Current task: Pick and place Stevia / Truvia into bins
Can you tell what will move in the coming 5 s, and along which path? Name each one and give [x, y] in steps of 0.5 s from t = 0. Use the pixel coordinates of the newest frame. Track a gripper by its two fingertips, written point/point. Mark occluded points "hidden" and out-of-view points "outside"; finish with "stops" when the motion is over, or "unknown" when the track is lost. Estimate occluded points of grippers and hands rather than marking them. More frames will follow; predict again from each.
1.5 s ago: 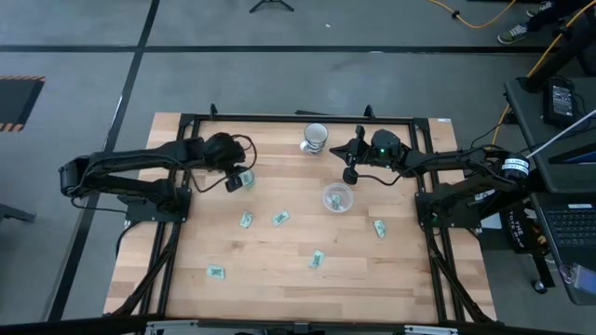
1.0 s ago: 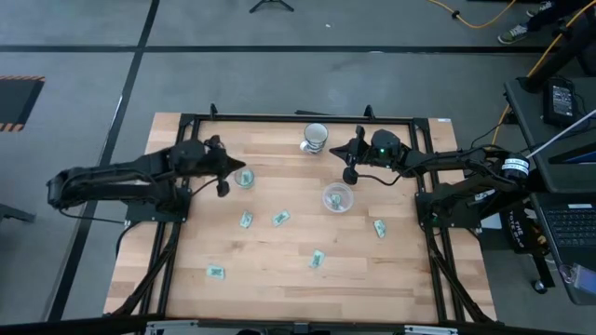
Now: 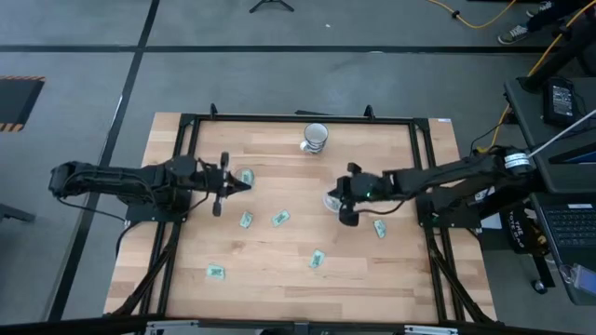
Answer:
green sweetener packet: [379, 228] [379, 228] [379, 228] [379, 228] [379, 228] [379, 228] [379, 228] [379, 228] [379, 226] [372, 221] [354, 211]
robot's left gripper: [251, 188]/[251, 188] [249, 206]/[249, 206] [252, 213]/[252, 214] [253, 213]/[253, 213] [255, 208]/[255, 208] [255, 206]/[255, 207] [255, 207]/[255, 207] [255, 207]/[255, 207] [255, 206]/[255, 206] [255, 196]/[255, 196] [255, 194]/[255, 194]
robot's right gripper: [329, 195]/[329, 195] [350, 227]/[350, 227] [382, 231]/[382, 231] [384, 231]/[385, 230] [382, 234]/[389, 230] [379, 237]/[388, 231] [381, 234]/[389, 229] [387, 231]/[389, 230] [388, 231]/[388, 231] [371, 232]/[371, 232] [354, 217]/[354, 217]

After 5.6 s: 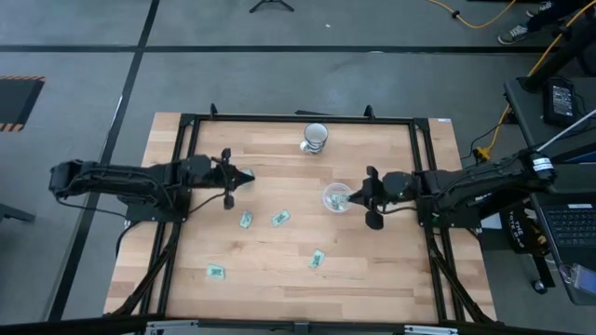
robot's left gripper: [255, 178]/[255, 179] [255, 174]/[255, 174] [256, 171]/[256, 171] [255, 170]/[255, 170] [255, 170]/[255, 170] [255, 170]/[255, 170] [256, 173]/[256, 173] [256, 173]/[256, 173] [257, 176]/[257, 177] [258, 181]/[258, 190] [255, 198]/[255, 210]
robot's right gripper: [347, 200]/[347, 200] [344, 196]/[344, 196] [342, 196]/[342, 196] [343, 200]/[343, 200] [342, 203]/[342, 203] [342, 202]/[342, 202] [344, 200]/[346, 195] [332, 188]/[331, 186] [326, 180]/[326, 180] stops

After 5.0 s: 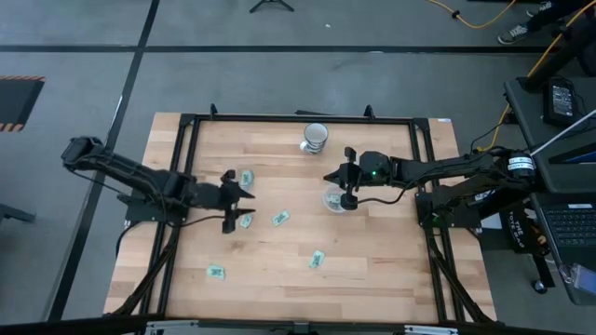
green sweetener packet: [246, 220] [246, 220] [246, 220] hidden hidden hidden hidden [245, 197] [246, 184] [244, 175] [246, 177]
robot's left gripper: [255, 198]/[255, 210] [245, 208]/[247, 219] [246, 206]/[248, 217] [251, 209]/[252, 220] [250, 214]/[251, 220] [251, 218]/[251, 218] [255, 211]/[255, 211] [250, 192]/[250, 192] [248, 178]/[248, 178] [244, 168]/[244, 168] [246, 173]/[246, 173]

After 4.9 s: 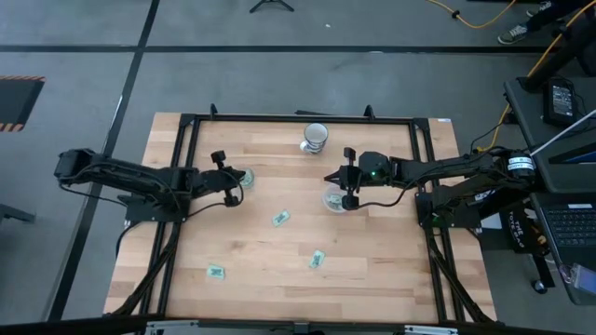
robot's left gripper: [246, 172]/[246, 172] [247, 175]/[247, 175] [248, 178]/[248, 179] [251, 164]/[253, 169] [259, 170]/[259, 172] [260, 194]/[260, 194] [260, 195]/[260, 195] [265, 199]/[265, 199] [272, 216]/[272, 216] [268, 220]/[268, 220] [268, 219]/[268, 219]
robot's right gripper: [325, 180]/[325, 179] [325, 180]/[325, 179] [325, 180]/[325, 179] [325, 180]/[325, 179] [325, 180]/[325, 179] [324, 187]/[324, 187] [321, 206]/[321, 206] [318, 246]/[318, 246] [318, 271]/[318, 271] [317, 275]/[317, 271] [316, 275]/[317, 264]

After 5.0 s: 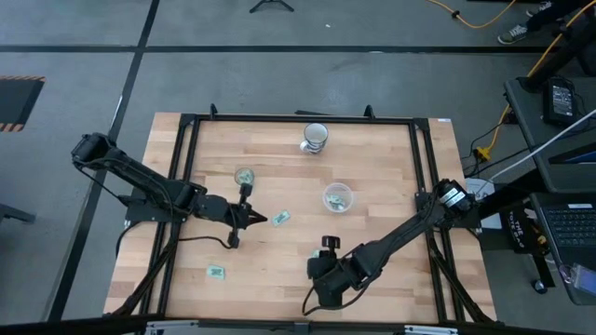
green sweetener packet: [317, 259] [317, 259] [317, 259] hidden hidden hidden hidden [318, 245] [323, 235] [332, 226] [336, 212]
robot's left gripper: [268, 219]/[268, 219] [267, 218]/[267, 218] [267, 218]/[267, 218] [267, 218]/[267, 218] [267, 218]/[267, 218] [267, 218]/[267, 218] [267, 218]/[267, 218] [265, 218]/[265, 218] [266, 219]/[266, 219] [261, 219]/[261, 219] [260, 210]/[260, 210]
robot's right gripper: [316, 275]/[317, 264] [320, 273]/[320, 262] [317, 272]/[318, 262] [316, 271]/[317, 261] [314, 270]/[315, 261] [315, 266]/[315, 266] [316, 265]/[316, 265] [314, 251]/[314, 251] [320, 240]/[320, 240] [332, 229]/[332, 229] [335, 212]/[335, 212]

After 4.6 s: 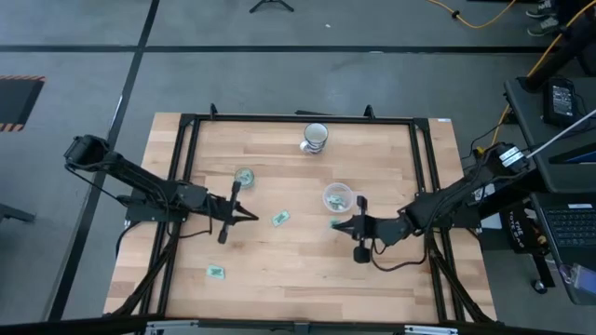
green sweetener packet: [334, 224] [336, 209] [338, 200] [337, 200] [335, 201] [333, 201] [333, 200] hidden hidden hidden hidden
robot's left gripper: [259, 219]/[259, 219] [260, 210]/[260, 210] [260, 210]/[260, 210] [260, 210]/[260, 210] [260, 209]/[260, 210] [260, 209]/[260, 210] [260, 206]/[260, 207] [262, 201]/[263, 209] [276, 210]/[277, 220] stops
robot's right gripper: [333, 228]/[333, 228] [337, 208]/[337, 208] [338, 202]/[338, 202] [339, 201]/[339, 201] [336, 200]/[337, 199] [334, 200]/[337, 196] [331, 204]/[331, 202] [322, 203]/[322, 202] stops

